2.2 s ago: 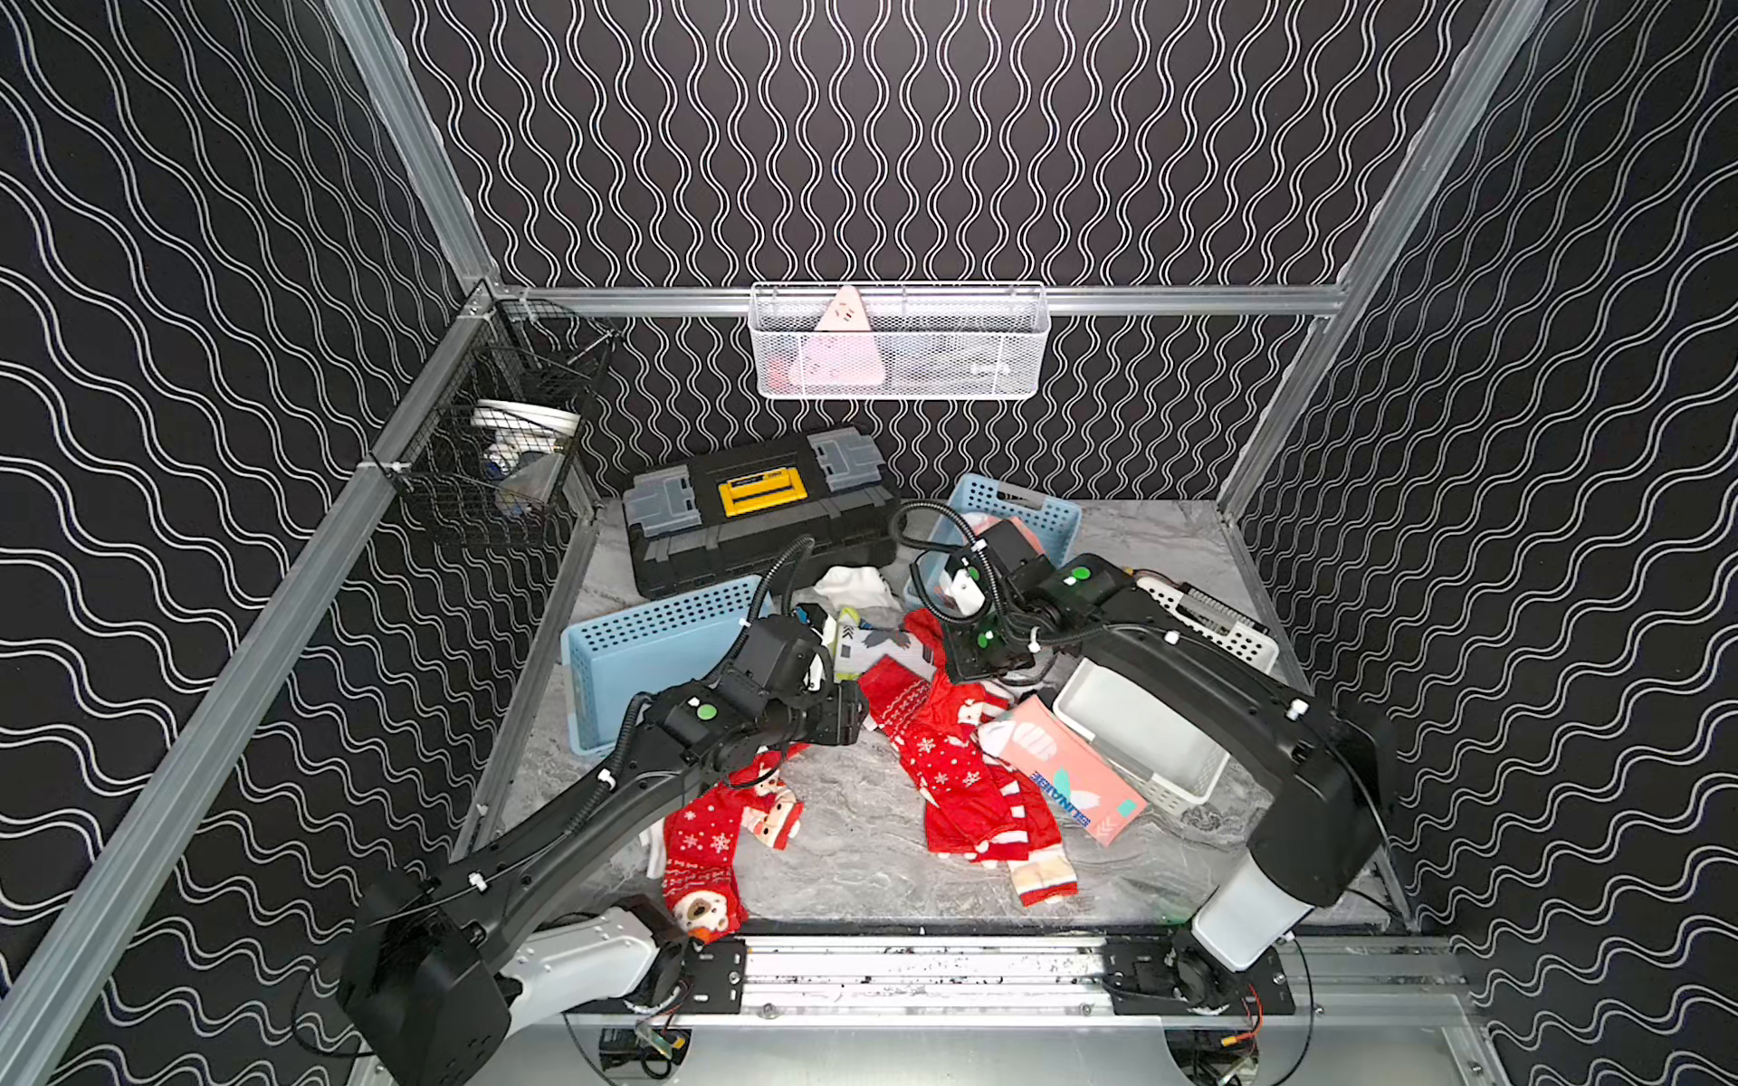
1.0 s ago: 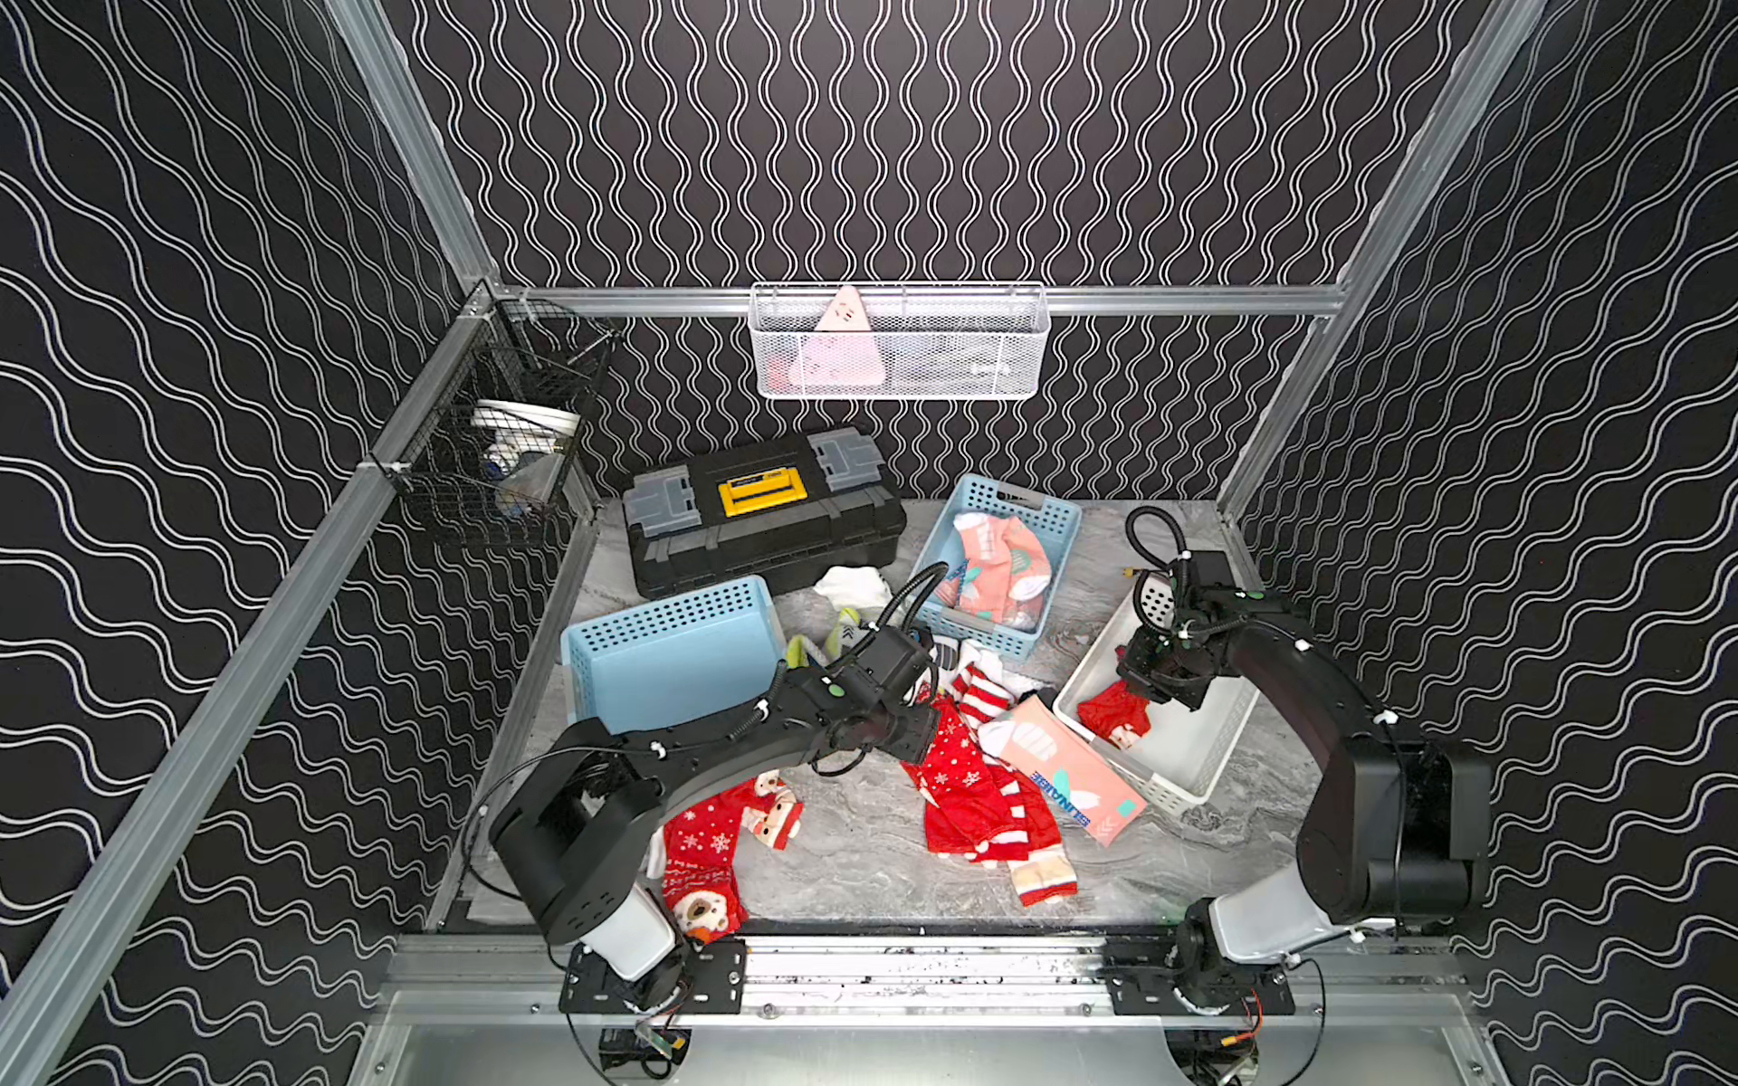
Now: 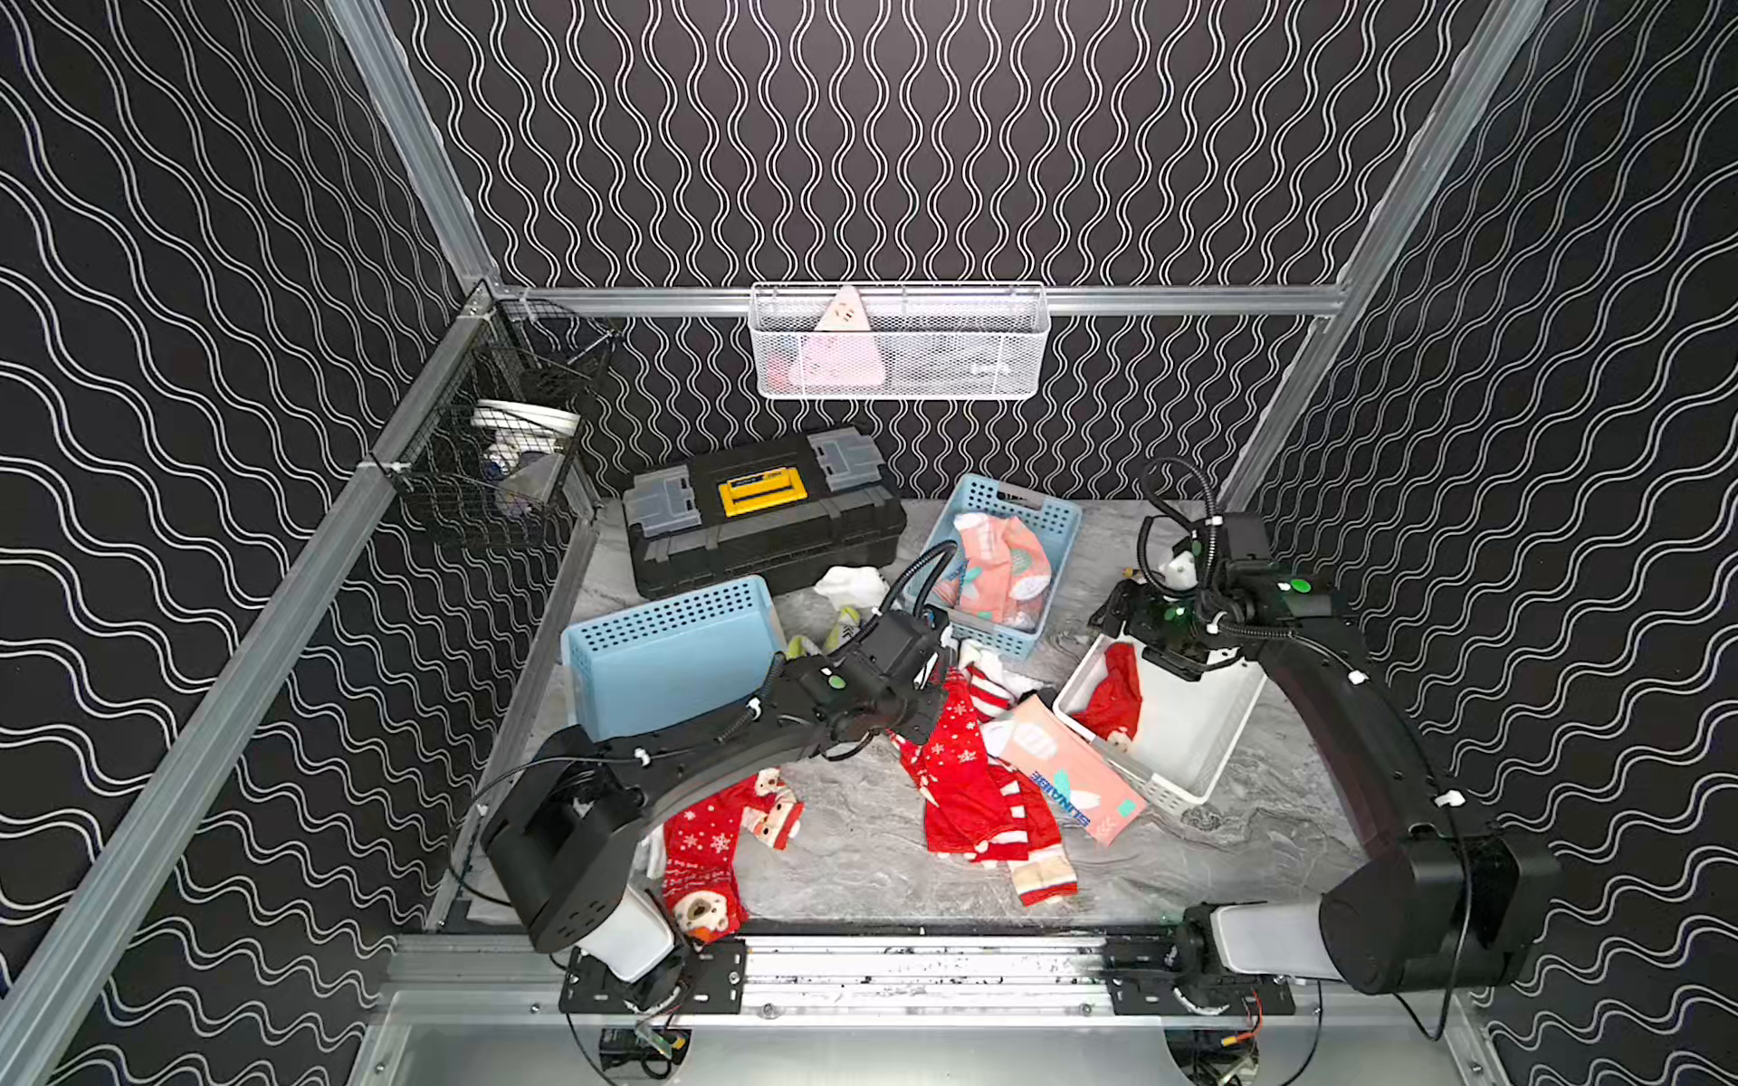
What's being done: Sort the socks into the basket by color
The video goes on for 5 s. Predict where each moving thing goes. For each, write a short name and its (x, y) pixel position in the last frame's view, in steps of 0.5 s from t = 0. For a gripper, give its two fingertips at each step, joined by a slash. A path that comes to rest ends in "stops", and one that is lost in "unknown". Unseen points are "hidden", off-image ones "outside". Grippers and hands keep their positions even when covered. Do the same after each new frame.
red snowflake sock: (953, 730) (978, 706) (992, 701) (1004, 684) (1058, 652) (1151, 668) (1148, 699) (1146, 715) stops
robot's left gripper: (926, 699)/(929, 701) (947, 682)/(950, 684) (957, 675)/(959, 677) (955, 666)/(957, 668) (908, 652)/(943, 668) (848, 687)/(888, 697) (849, 696)/(889, 705) (829, 710)/(869, 721) (829, 713)/(858, 724) (843, 715)/(845, 716) (847, 689)/(850, 690)
robot's right gripper: (1090, 623)/(1141, 653) (996, 641)/(1040, 654) (965, 644)/(991, 650) (962, 659)/(964, 660) (1041, 596)/(1043, 596) (1138, 633)/(1140, 635) (1125, 674)/(1135, 680) (1101, 655)/(1151, 690) (1103, 642)/(1152, 678) (1102, 627)/(1158, 669) (1100, 628)/(1155, 670)

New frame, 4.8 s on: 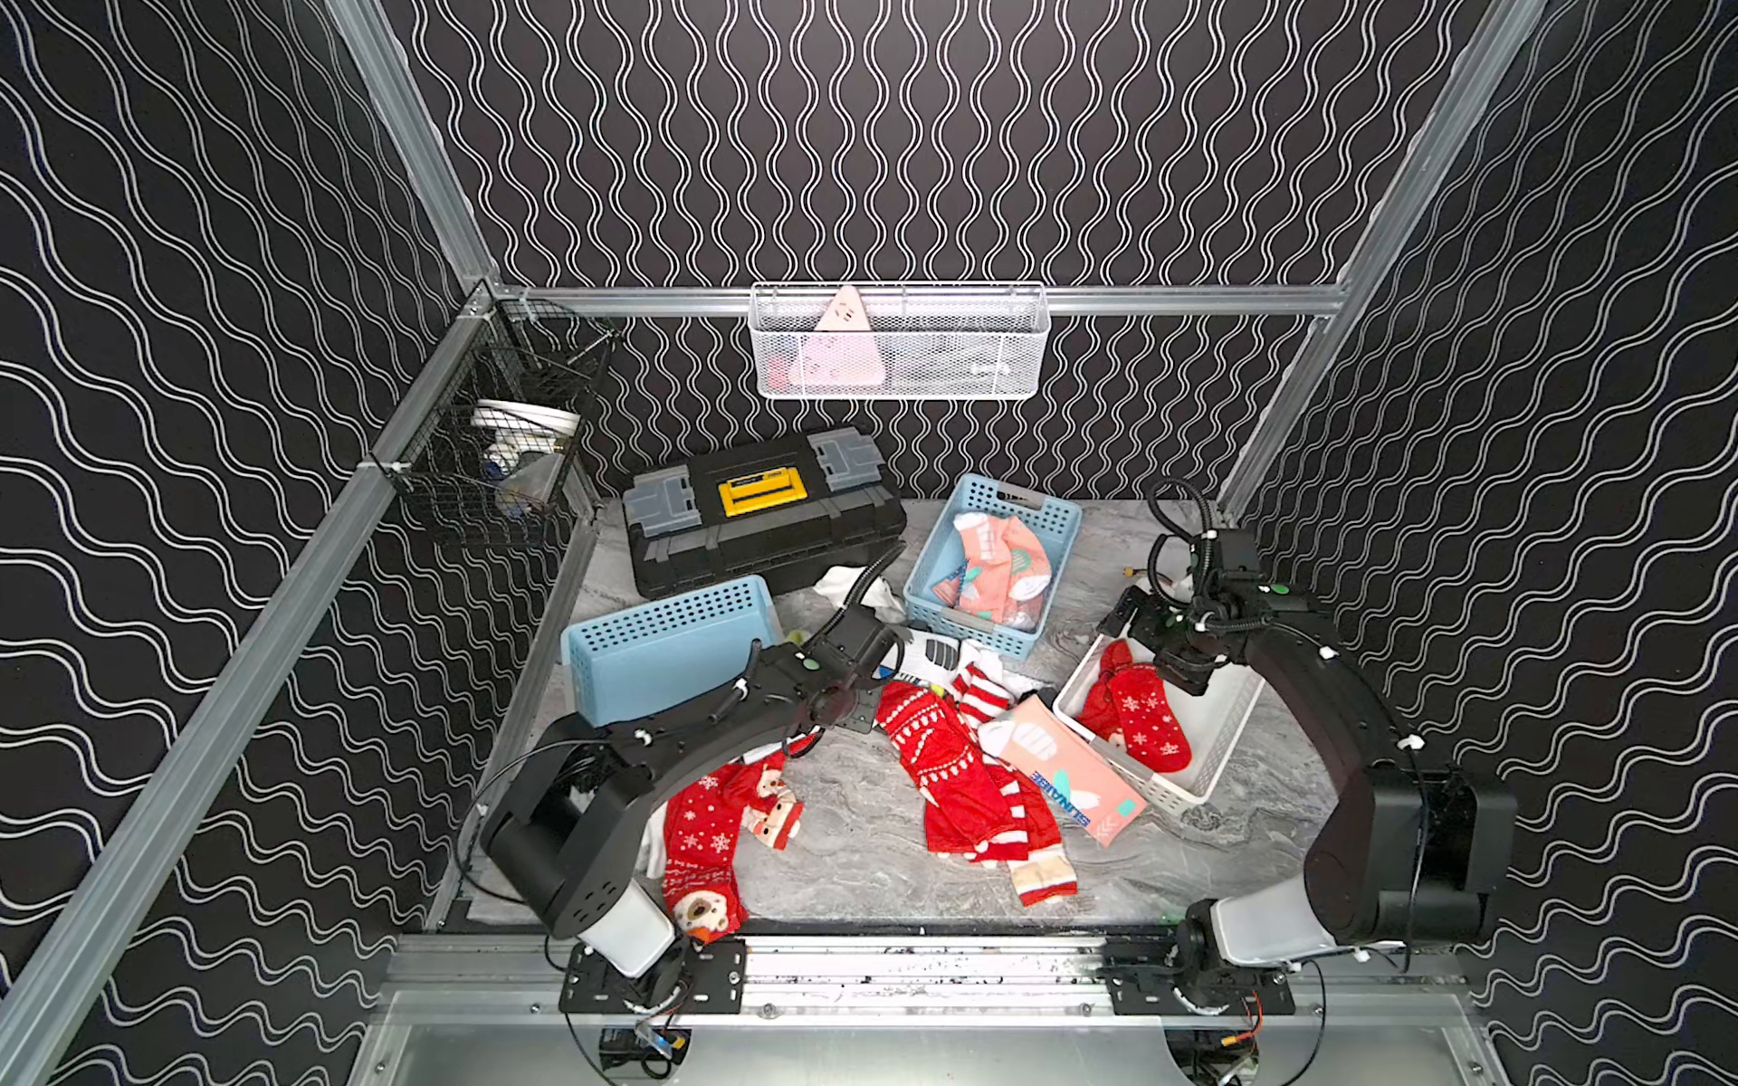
white sock with yellow and blue patches: (823, 717) (842, 684) (834, 619) (692, 608) (680, 645) (691, 663) (692, 674) (688, 676) (687, 676) hidden hidden
robot's left gripper: (846, 697)/(849, 698) (842, 664)/(846, 665) (815, 622)/(818, 623) (696, 600)/(699, 600) (650, 623)/(653, 624) (682, 659)/(685, 660) (692, 671)/(716, 669) (691, 613)/(730, 608) (735, 605)/(771, 599) (765, 668)/(801, 663) (760, 684)/(797, 679)
robot's right gripper: (1101, 628)/(1157, 670) (1101, 626)/(1156, 667) (1101, 624)/(1156, 667) (1102, 624)/(1157, 666) (1100, 629)/(1155, 670) (1098, 630)/(1154, 672) (1099, 627)/(1154, 669) (1101, 615)/(1159, 655) (1004, 635)/(1051, 645) (911, 707)/(952, 701) (914, 724)/(938, 718)

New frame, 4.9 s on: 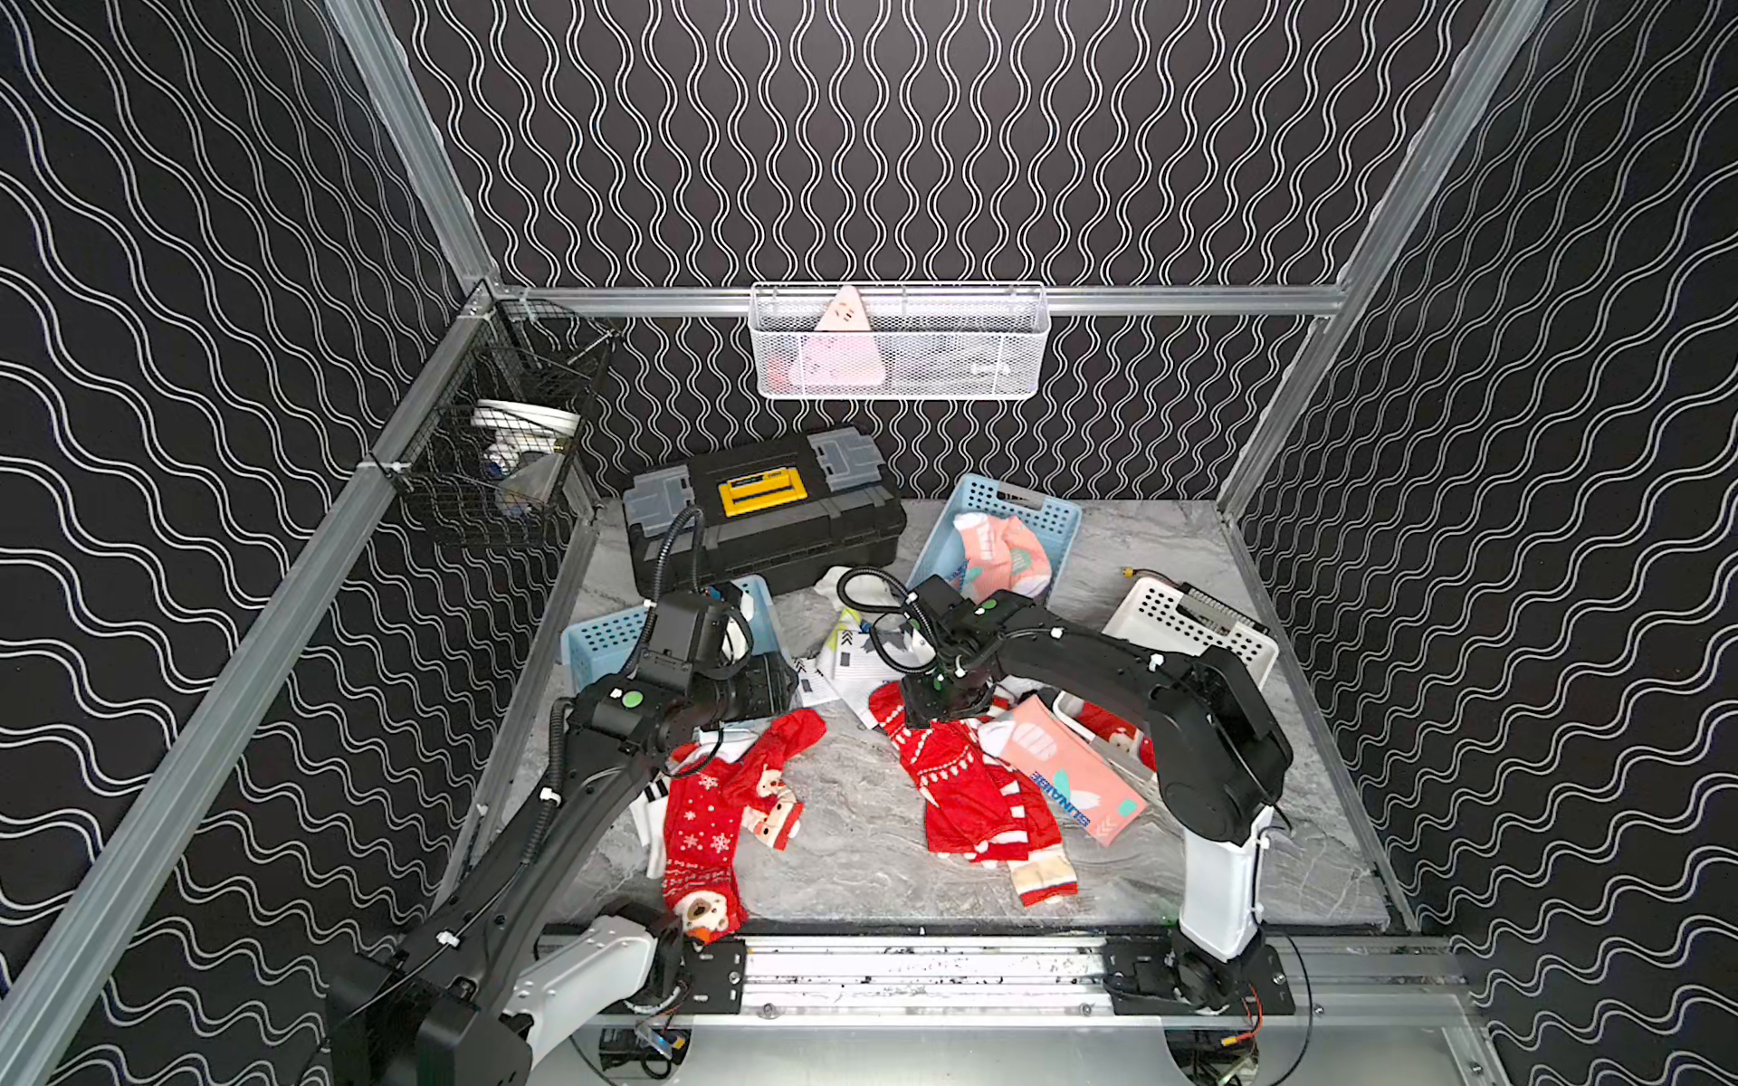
red sock with white patterned bands: (926, 736) (931, 733) (942, 681) (1054, 613) (1132, 623) (1134, 675) (1141, 692) stops
white sock with blue logo and yellow patches: (858, 668) (858, 668) (866, 676) (866, 676) (866, 676) (866, 676) (868, 677) (878, 683) (883, 687) stops
robot's left gripper: (761, 684)/(798, 679) (760, 684)/(796, 679) (761, 681)/(798, 676) (763, 686)/(800, 683) (789, 704)/(826, 706) (791, 713)/(829, 717) (816, 706)/(854, 710) (847, 681)/(885, 686) (916, 668)/(953, 680) (925, 659)/(946, 667) (942, 640)/(945, 642)
robot's right gripper: (908, 724)/(945, 716) (926, 705)/(929, 705) (952, 640)/(954, 640) (1080, 569)/(1083, 570) (1162, 590)/(1164, 592) (1149, 653)/(1151, 655) (1129, 658)/(1161, 682) (1127, 629)/(1184, 673) (1121, 620)/(1177, 664) stops

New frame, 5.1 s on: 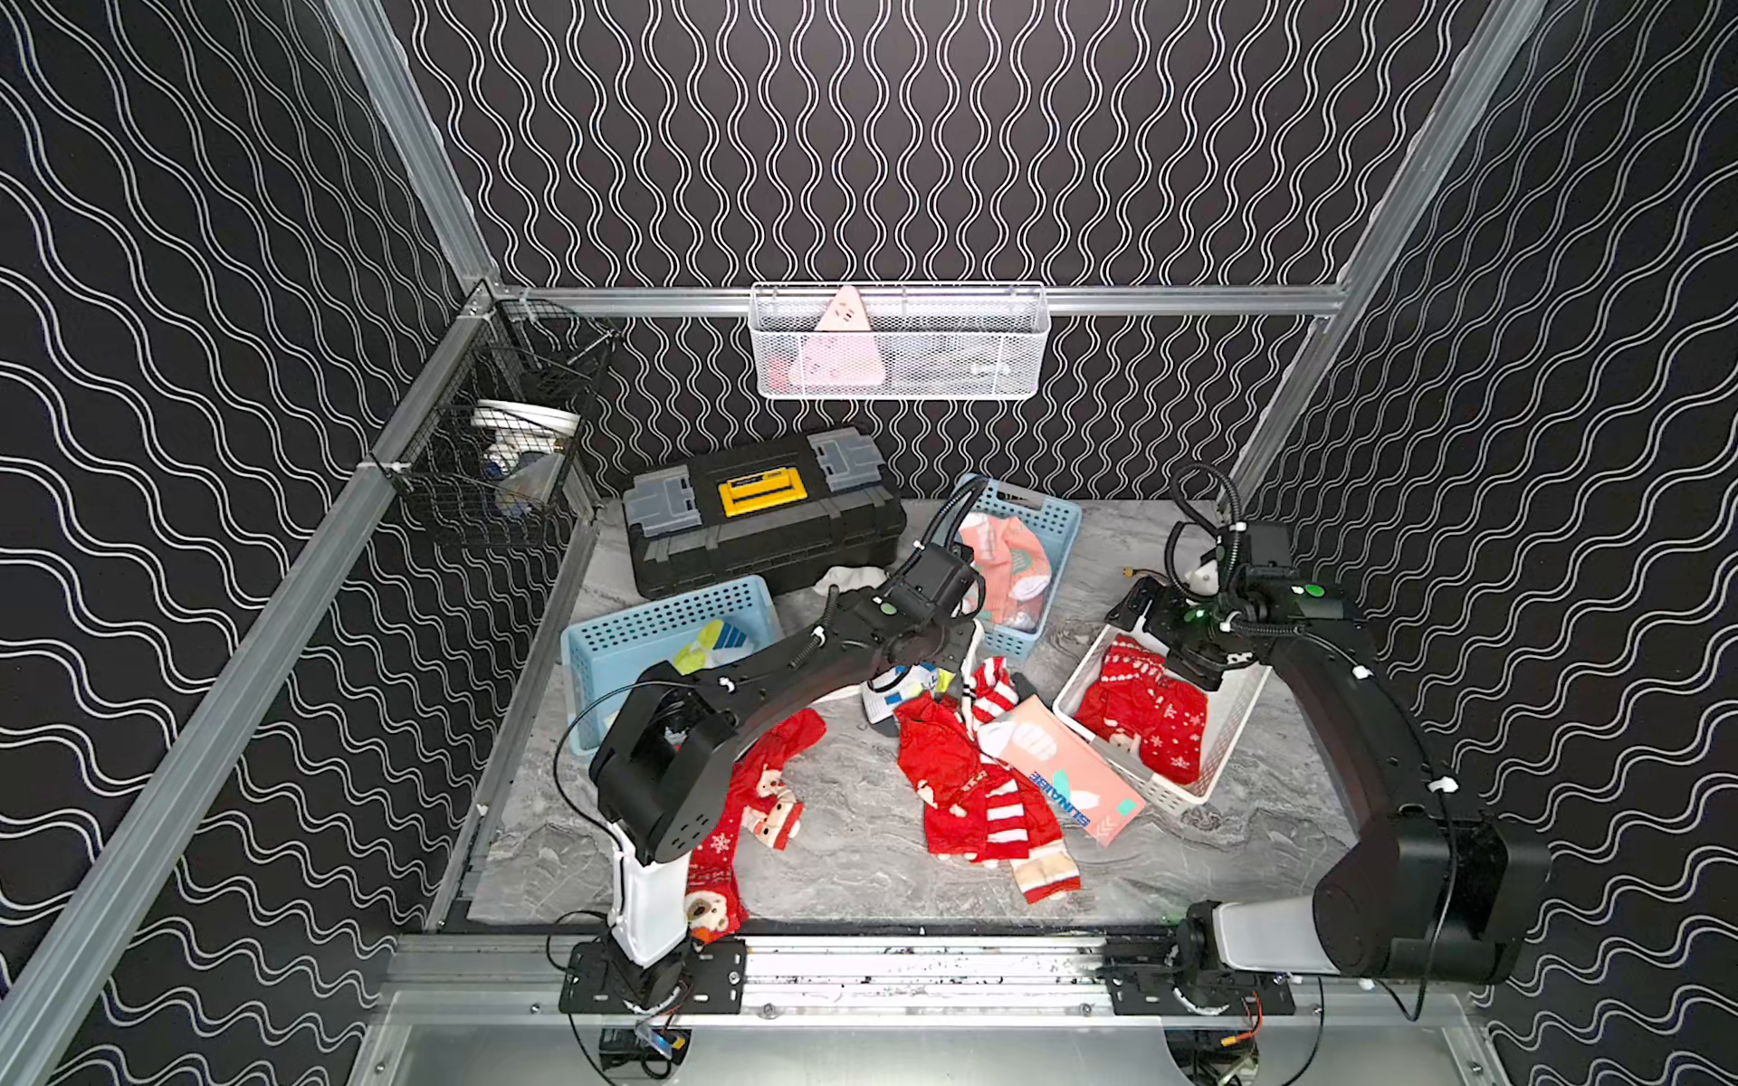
white sock with grey patches: (921, 662) (929, 668) (937, 673) (937, 673) (937, 673) (938, 669) (940, 659) (936, 652) (915, 644) (799, 630) (724, 638)
robot's left gripper: (946, 632)/(949, 634) (941, 637)/(945, 639) (939, 669)/(942, 670) (938, 665)/(942, 666) (939, 665)/(943, 667) (922, 658)/(956, 668) (905, 643)/(953, 658) (925, 638)/(961, 651) (908, 621)/(912, 622) (782, 590)/(786, 590) (660, 594)/(664, 594)
robot's right gripper: (1108, 618)/(1163, 661) (1051, 616)/(1106, 648) (961, 619)/(987, 631) (947, 641)/(970, 650) (948, 643)/(972, 651) (957, 636)/(960, 638) (960, 604)/(962, 605) (941, 604)/(944, 604) (918, 590)/(964, 603) (982, 563)/(1029, 588) (1008, 606)/(1059, 634)

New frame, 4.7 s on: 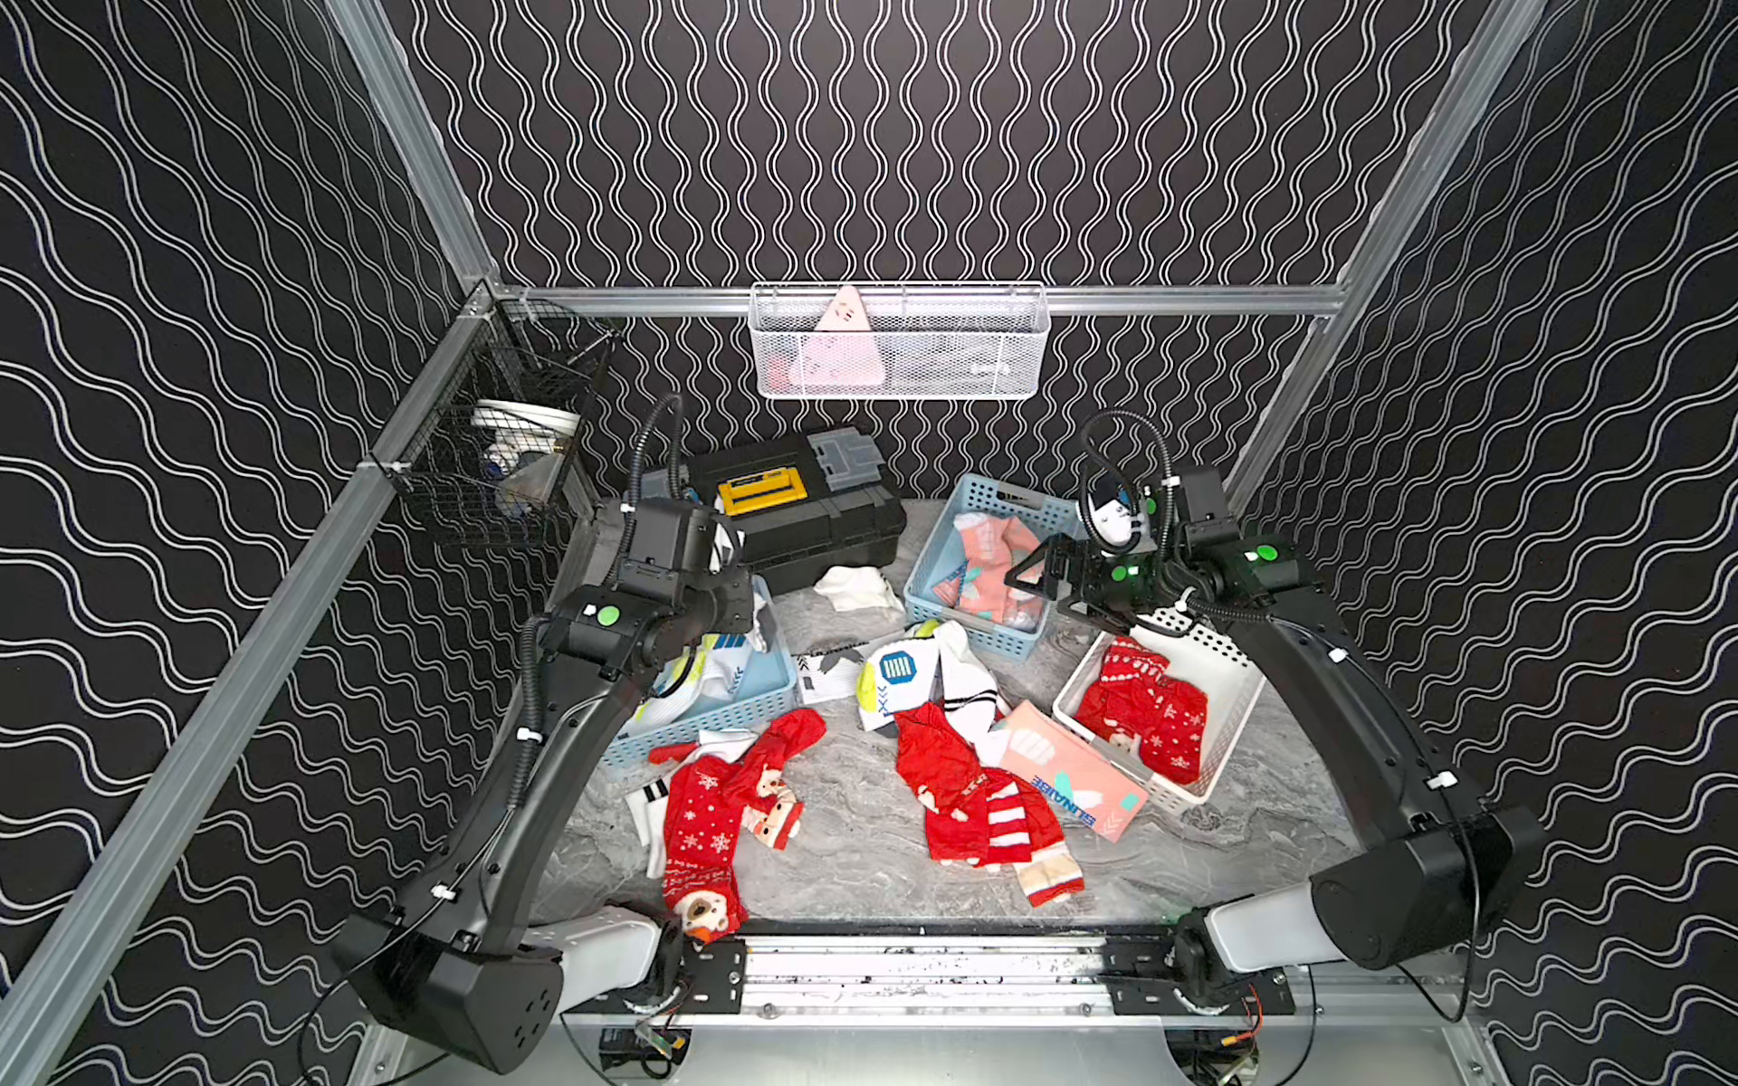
white sock with grey patches: (733, 624) (718, 647) (704, 669) (698, 675) (698, 669) (698, 668) hidden hidden hidden hidden hidden
fuzzy red sock: (934, 755) (934, 755) (934, 755) (934, 755) (934, 755) (934, 755) (934, 755) (935, 756) (930, 751) (928, 714) (999, 627)
robot's left gripper: (728, 588)/(732, 588) (636, 600)/(641, 600) (682, 663)/(685, 663) (717, 683)/(721, 683) (712, 648)/(750, 647) (729, 626)/(772, 621) (760, 649)/(803, 644) (768, 664)/(810, 658) stops
robot's right gripper: (1006, 579)/(1056, 607) (1006, 616)/(1058, 644) (1009, 624)/(1063, 650) (1009, 625)/(1066, 648) (982, 636)/(1041, 650) (938, 701)/(961, 699) (917, 747)/(947, 741) (918, 747)/(936, 741) (925, 733)/(927, 732) (919, 713)/(921, 712) (1010, 616)/(1012, 616)

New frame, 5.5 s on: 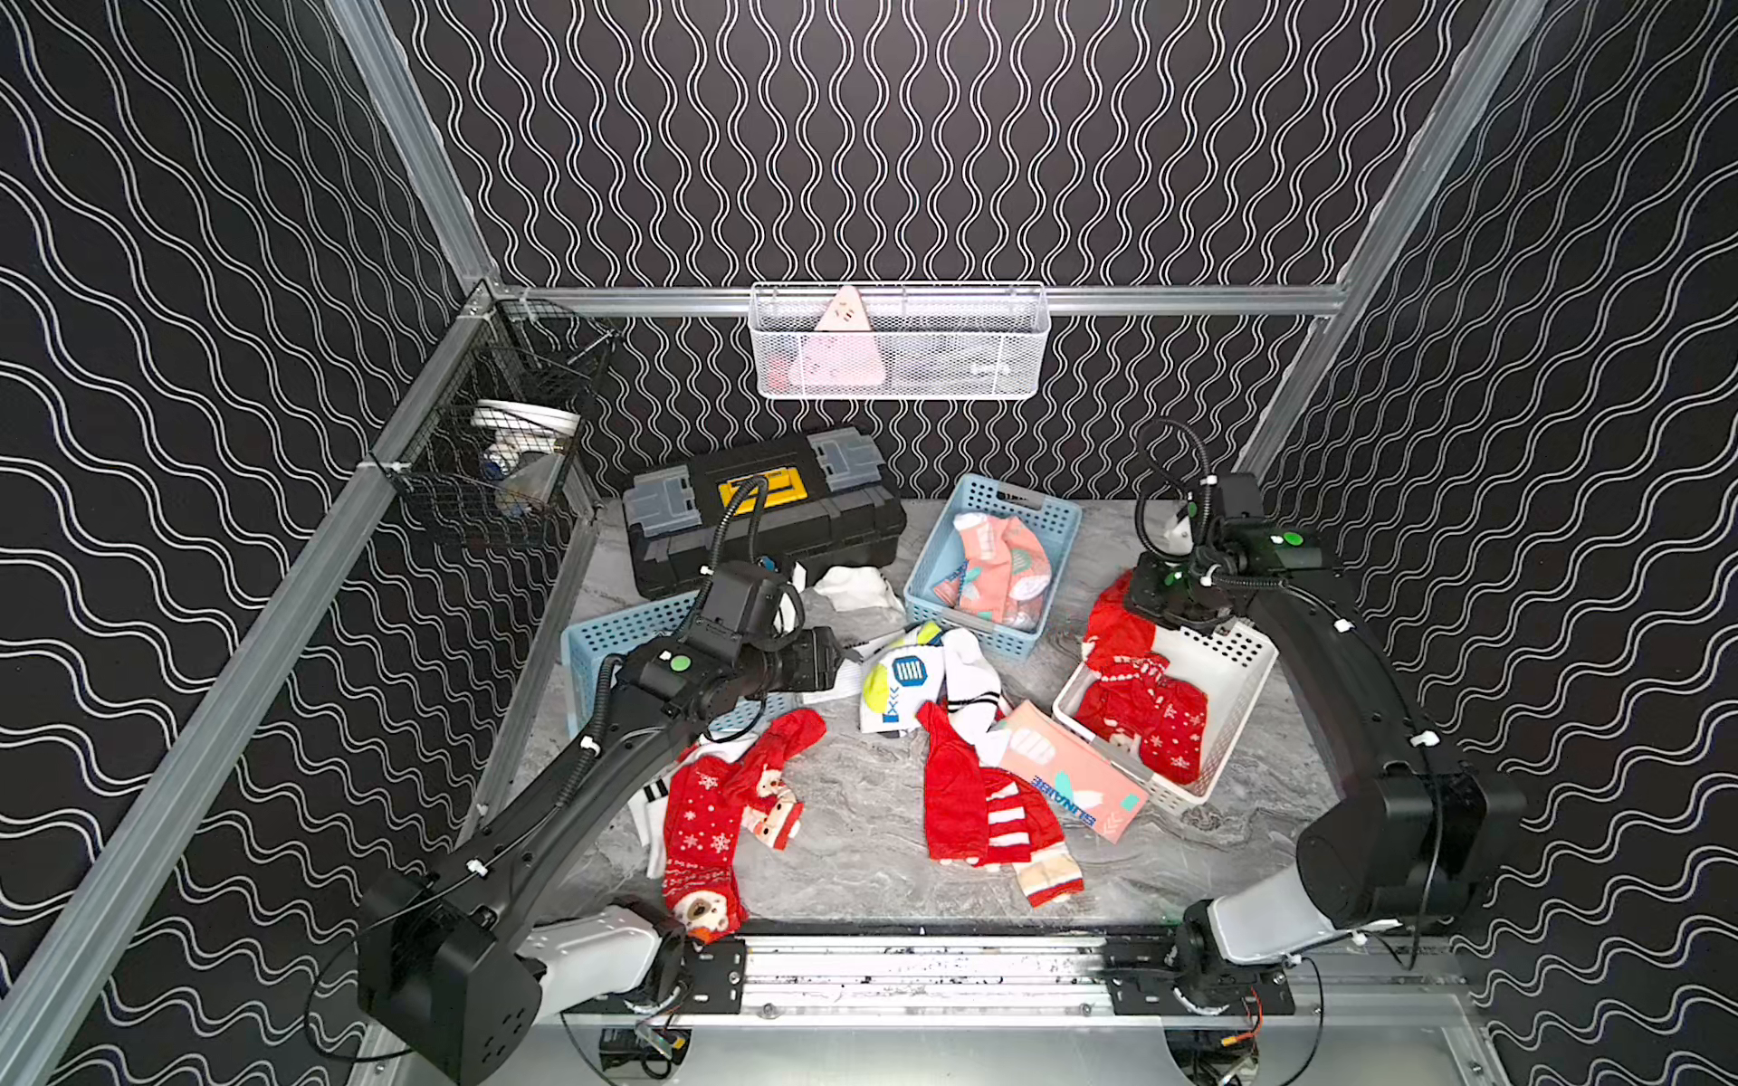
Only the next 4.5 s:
fuzzy red sock: (1119, 627) (1135, 681) (1135, 687) (1138, 681) (1138, 688) stops
white sock with blue logo and yellow patches: (899, 676) (899, 676) (899, 676) (899, 676) (899, 677) (901, 681) (899, 676) (899, 662) (871, 603) (751, 557)
robot's left gripper: (802, 655)/(844, 654) (824, 660)/(866, 662) (836, 662)/(878, 667) (863, 676)/(906, 684) (872, 671)/(916, 681) (898, 684)/(910, 687) (905, 653)/(908, 654) (903, 620)/(907, 621) (863, 578)/(867, 579) (725, 523)/(729, 522)
robot's right gripper: (1129, 607)/(1131, 608) (1141, 663)/(1143, 665) (1133, 664)/(1153, 679) (1116, 621)/(1175, 661) (1063, 624)/(1129, 653) (1051, 629)/(1116, 657) (1047, 633)/(1111, 660) (1040, 639)/(1104, 666) (1030, 637)/(1094, 663) (1024, 636)/(1088, 659)

